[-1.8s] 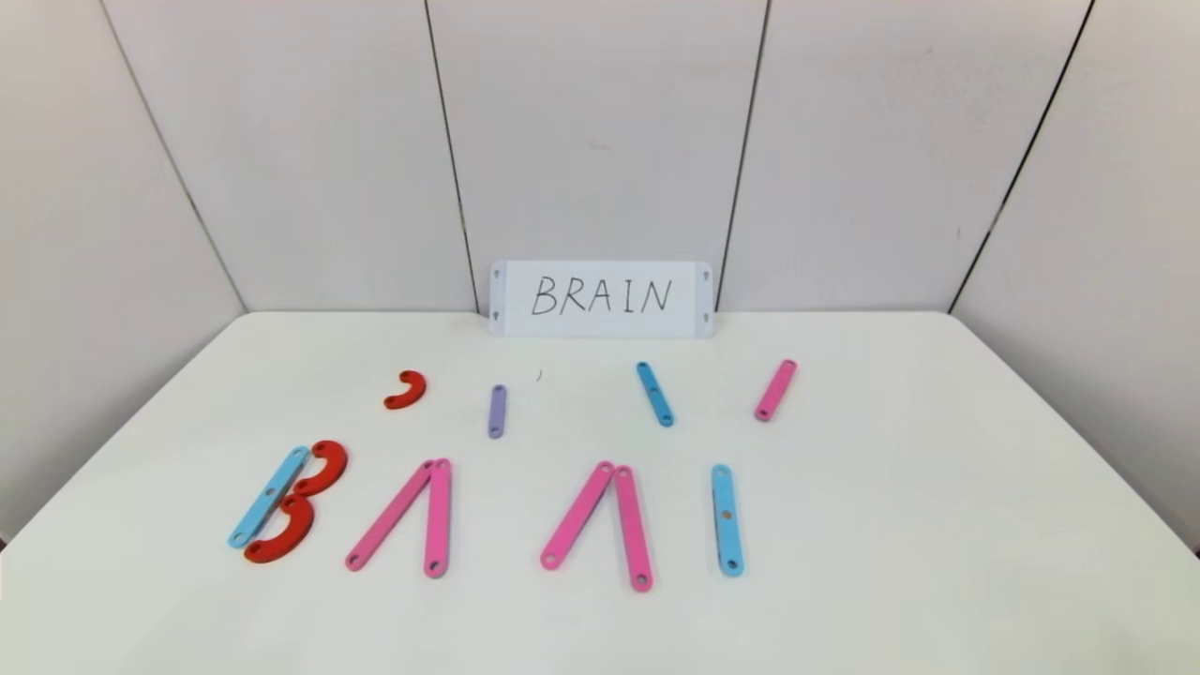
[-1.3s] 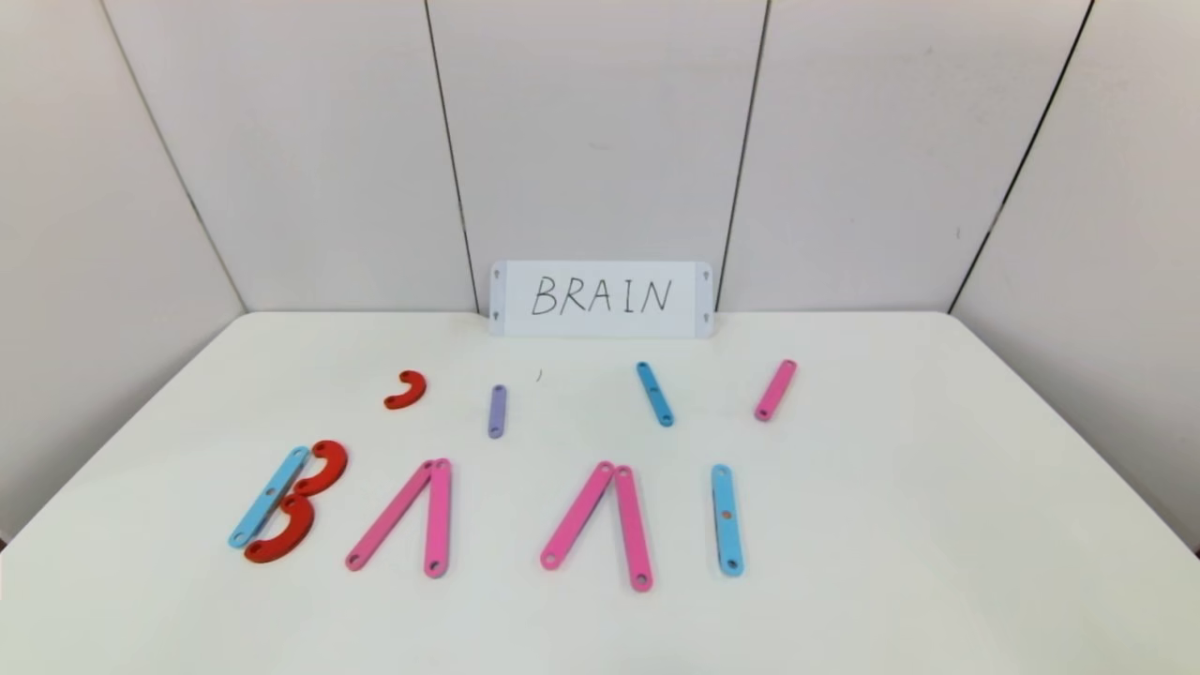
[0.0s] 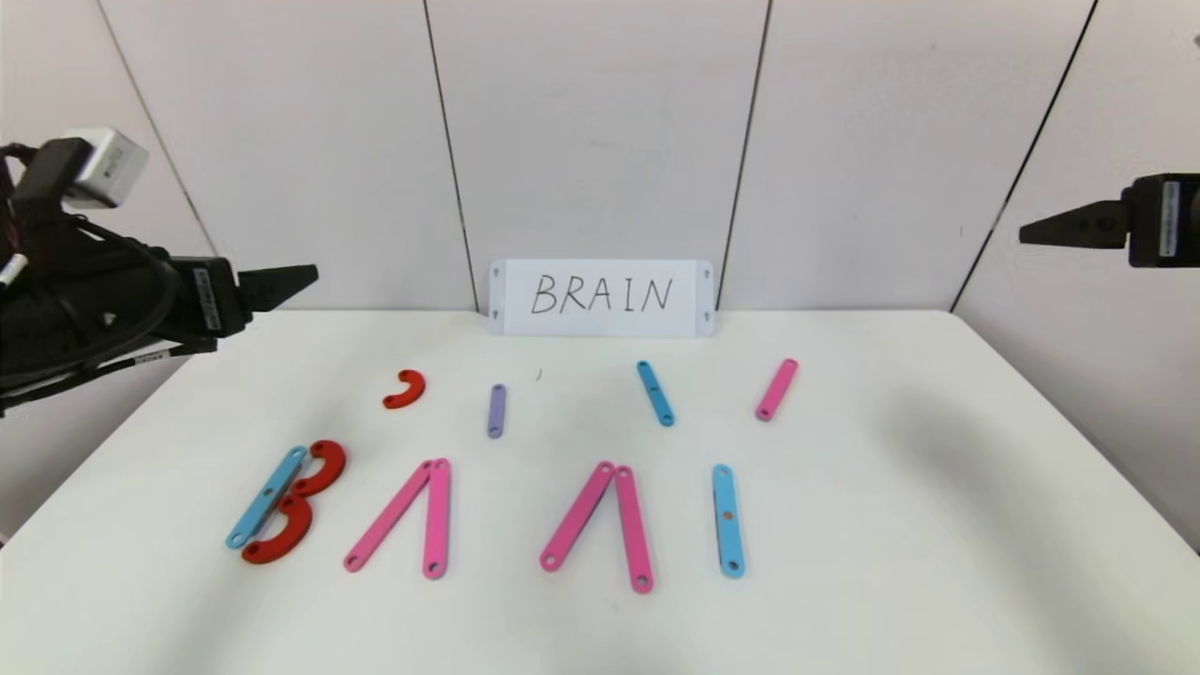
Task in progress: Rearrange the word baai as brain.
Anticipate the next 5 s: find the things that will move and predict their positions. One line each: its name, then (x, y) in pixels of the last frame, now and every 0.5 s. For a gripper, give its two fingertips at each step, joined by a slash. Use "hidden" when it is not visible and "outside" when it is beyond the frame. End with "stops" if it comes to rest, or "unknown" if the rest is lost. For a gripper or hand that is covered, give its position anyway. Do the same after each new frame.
robot's left gripper: (212, 276)/(306, 276) (260, 351)/(343, 359) (277, 377)/(358, 386) (292, 399)/(371, 412) (308, 412)/(385, 432) (313, 452)/(387, 487) (313, 479)/(382, 518) (330, 495)/(396, 535) (340, 506)/(405, 548) stops
robot's right gripper: (1032, 233)/(1149, 234) (982, 359)/(1087, 353) (981, 418)/(1082, 404) (927, 414)/(1018, 404) (869, 402)/(954, 401) (870, 402)/(956, 400) (875, 399)/(961, 398) (878, 397)/(965, 396) stops

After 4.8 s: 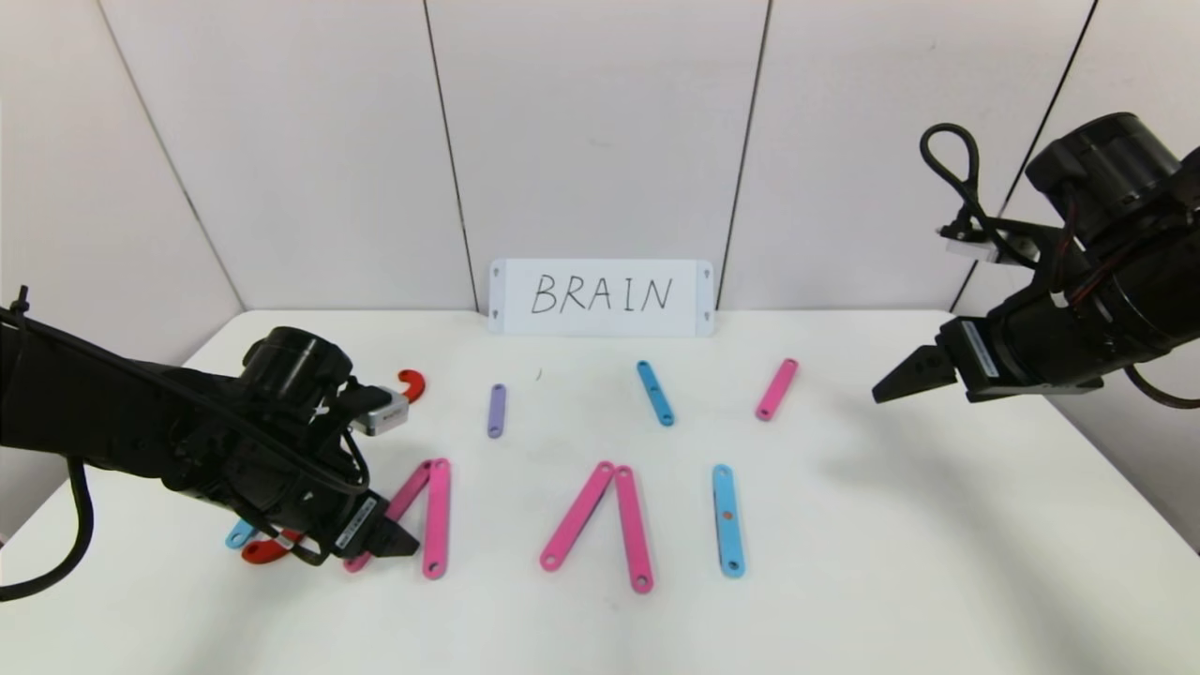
long pink stick: (390, 516) (392, 516) (393, 516) (396, 443) (348, 368) (315, 344) (321, 355) (339, 371) (360, 379) stops
robot's left gripper: (349, 507)/(412, 547) (359, 508)/(409, 540) (381, 524)/(390, 530) (396, 481)/(405, 485) (336, 379)/(347, 380) (304, 347)/(315, 347) (316, 374)/(326, 374) (327, 386)/(337, 386) (356, 387)/(365, 387) (363, 384)/(373, 384) (343, 380)/(393, 379)

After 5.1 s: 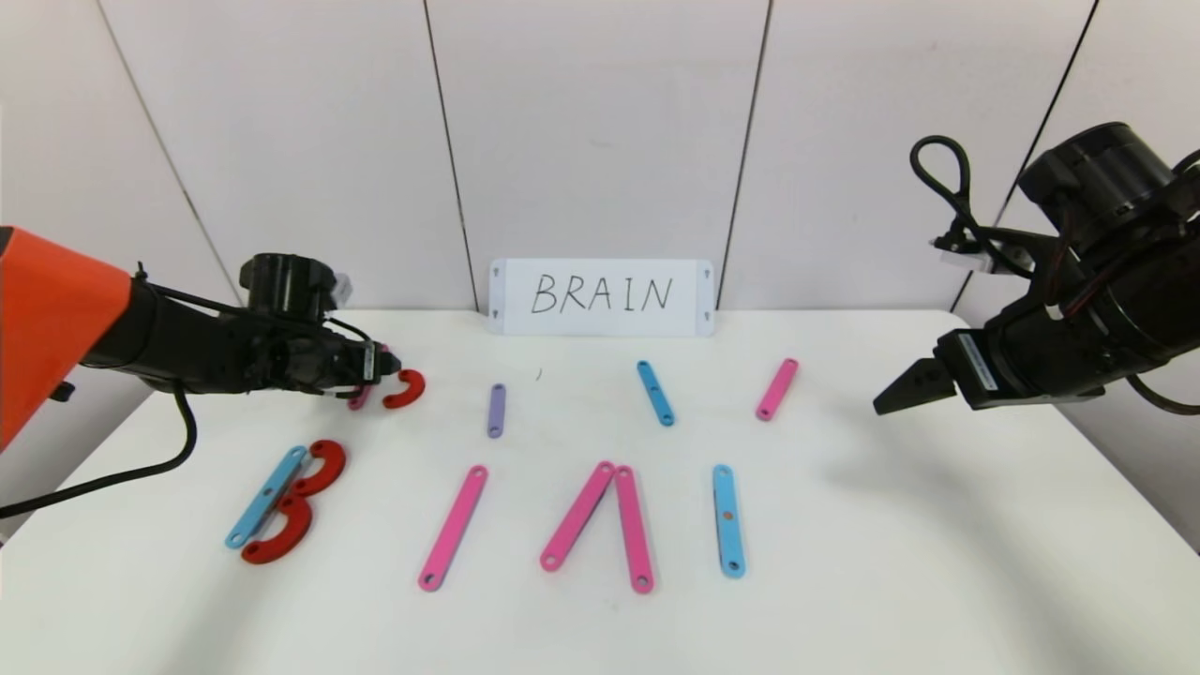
long pink stick: (454, 527) (454, 527) (454, 527) (454, 527) (454, 527) (454, 527) (454, 527) (452, 507) (478, 453) (518, 397) (571, 386)
robot's left gripper: (336, 373)/(397, 371) (351, 385)/(429, 389) (370, 438)/(451, 452) (407, 469)/(486, 495) (409, 479)/(489, 508) (416, 493)/(494, 523) (433, 500)/(480, 519) (457, 503)/(469, 508) (477, 440)/(489, 443) (519, 381)/(530, 383) (569, 374)/(580, 377)
robot's right gripper: (884, 405)/(972, 400) (877, 408)/(964, 402) (884, 402)/(973, 397) (888, 399)/(977, 394) (890, 396)/(980, 392) (896, 394)/(987, 389) (896, 394)/(987, 389) (896, 394)/(987, 389) (893, 397)/(983, 392) (891, 389)/(980, 386) (904, 385)/(994, 383)

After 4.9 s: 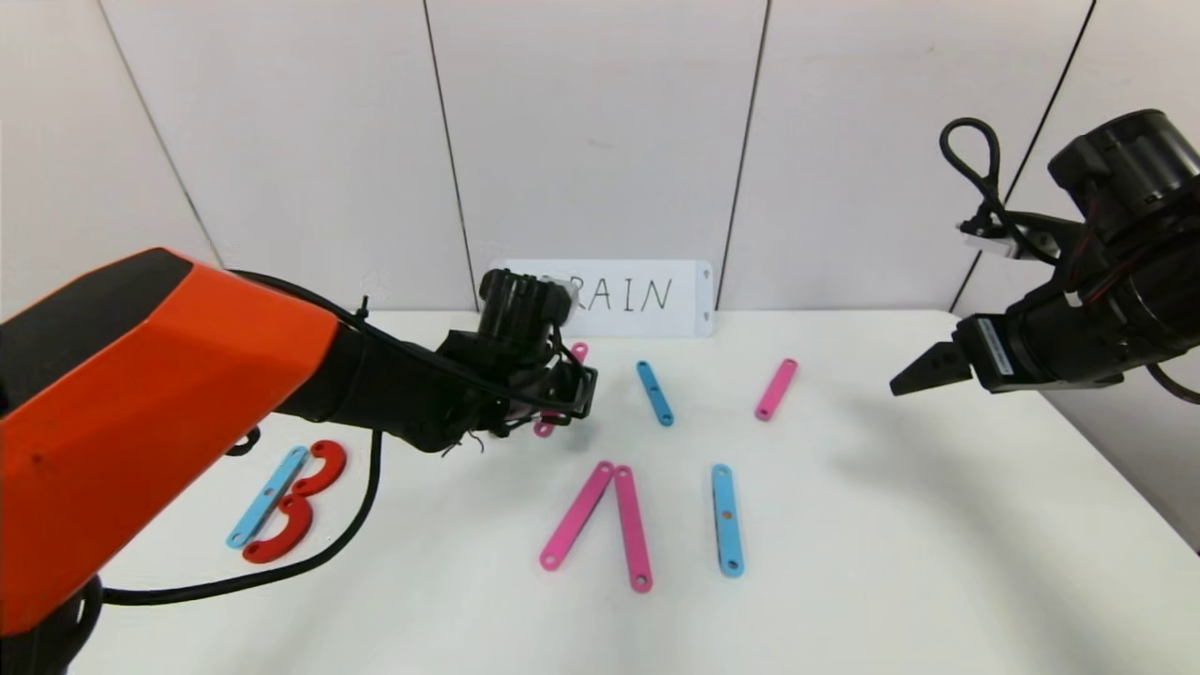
long pink stick: (563, 388) (592, 382) (621, 407) stops
robot's left gripper: (562, 375)/(573, 378) (594, 369)/(605, 372) (621, 390)/(632, 394) (614, 394)/(628, 399) (592, 382)/(644, 401) (564, 344)/(628, 362) (496, 285)/(567, 295) (368, 319)/(444, 325) (316, 332)/(390, 341) (321, 349)/(392, 357) (325, 361)/(395, 359)
robot's right gripper: (899, 387)/(990, 385) (920, 381)/(1012, 378) (933, 377)/(1027, 373) (936, 377)/(1031, 372) (934, 384)/(1028, 377) (934, 387)/(1028, 379) (932, 384)/(1025, 374) (916, 385)/(1007, 374) (912, 389)/(1002, 378) stops

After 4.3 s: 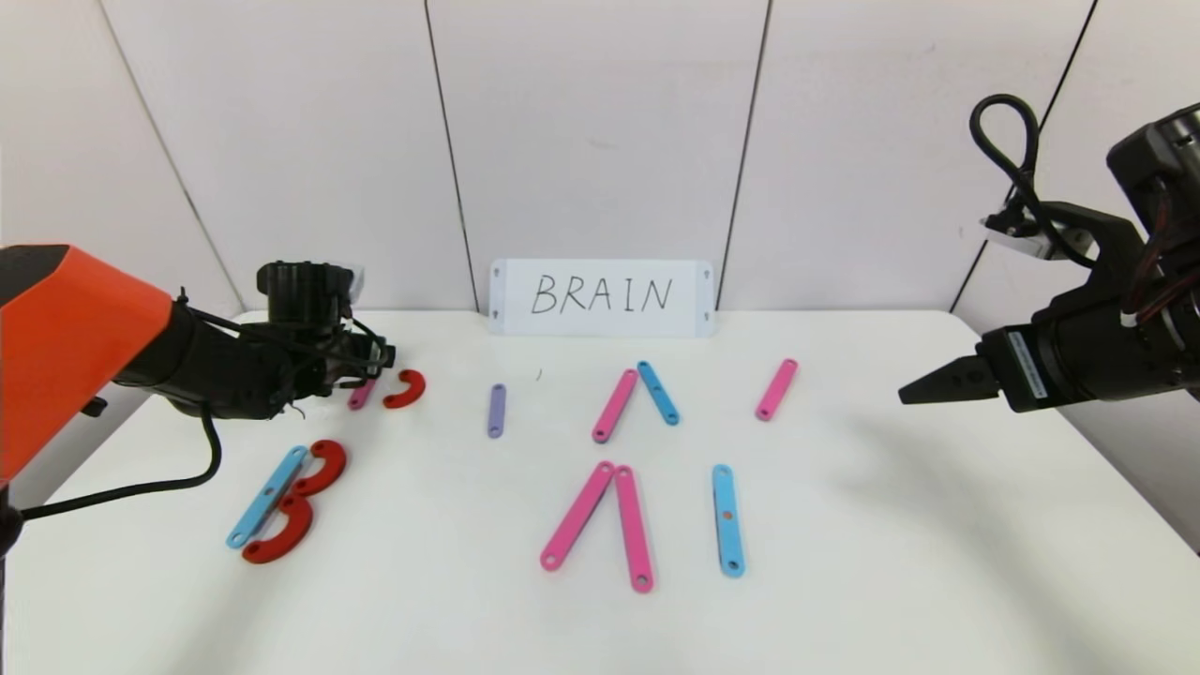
robot's left gripper: (318, 342)/(390, 351) (324, 355)/(394, 360) (331, 360)/(401, 356) (331, 370)/(399, 365) (330, 373)/(398, 369) (325, 377)/(393, 372) (335, 379)/(402, 373) (333, 375)/(399, 368) (334, 376)/(400, 369) (335, 379)/(400, 372) (356, 376)/(381, 374)

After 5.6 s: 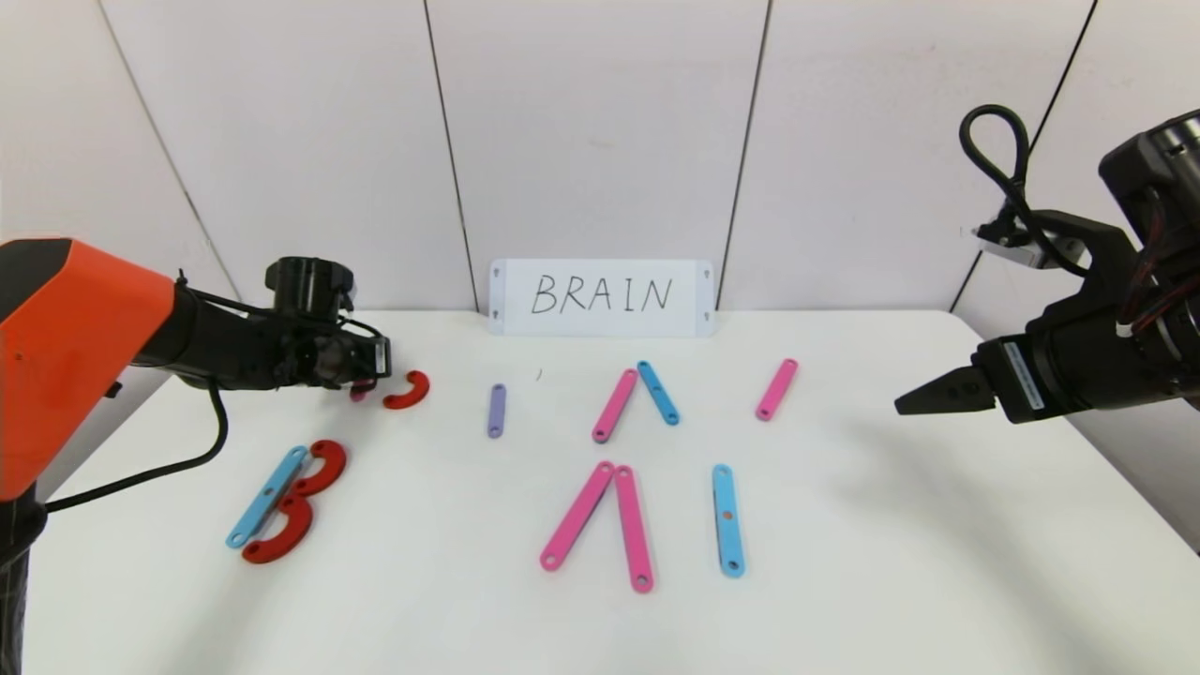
long pink stick: (369, 367) (371, 363) (366, 411) (369, 454) (376, 482) (390, 492) (399, 504) (404, 514) stops
robot's left gripper: (365, 368)/(374, 367) (372, 355)/(382, 354) (361, 395)/(372, 395) (372, 456)/(384, 455) (373, 478)/(386, 477) (385, 488)/(397, 487) (396, 498)/(408, 497) (399, 508)/(411, 507) (401, 514)/(414, 514) (382, 510)/(442, 509) (366, 451)/(453, 454)

